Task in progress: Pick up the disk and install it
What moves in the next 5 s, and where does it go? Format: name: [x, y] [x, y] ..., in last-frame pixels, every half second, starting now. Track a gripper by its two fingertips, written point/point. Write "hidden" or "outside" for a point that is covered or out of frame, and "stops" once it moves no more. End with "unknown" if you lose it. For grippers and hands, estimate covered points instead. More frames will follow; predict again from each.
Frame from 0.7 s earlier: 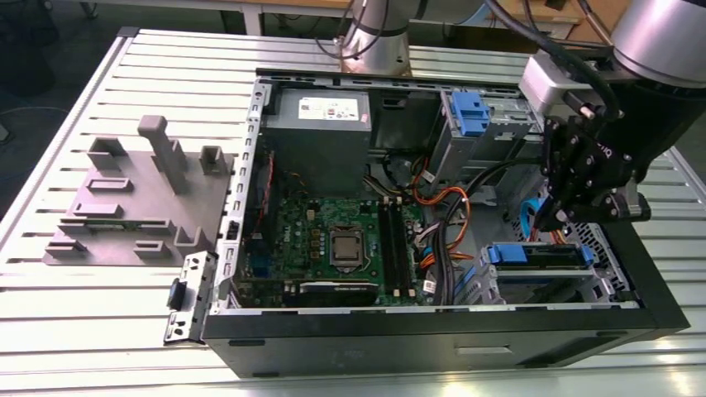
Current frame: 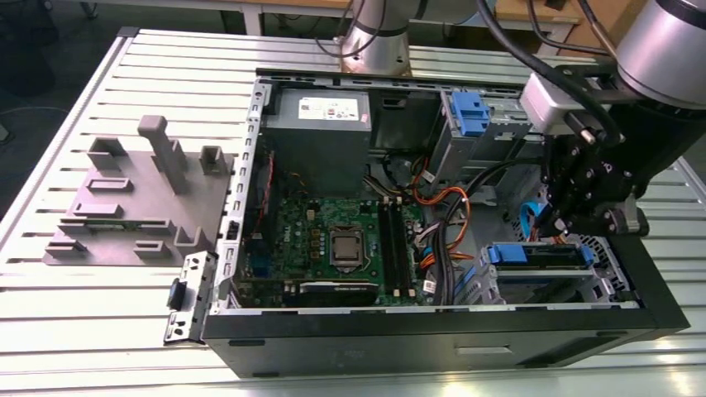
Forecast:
gripper: [544, 226]/[547, 231] [546, 232]/[549, 237] [548, 237]/[550, 242] [547, 239]/[549, 245] [546, 240]/[549, 245] [545, 242]/[548, 247] [545, 242]/[547, 247] stops

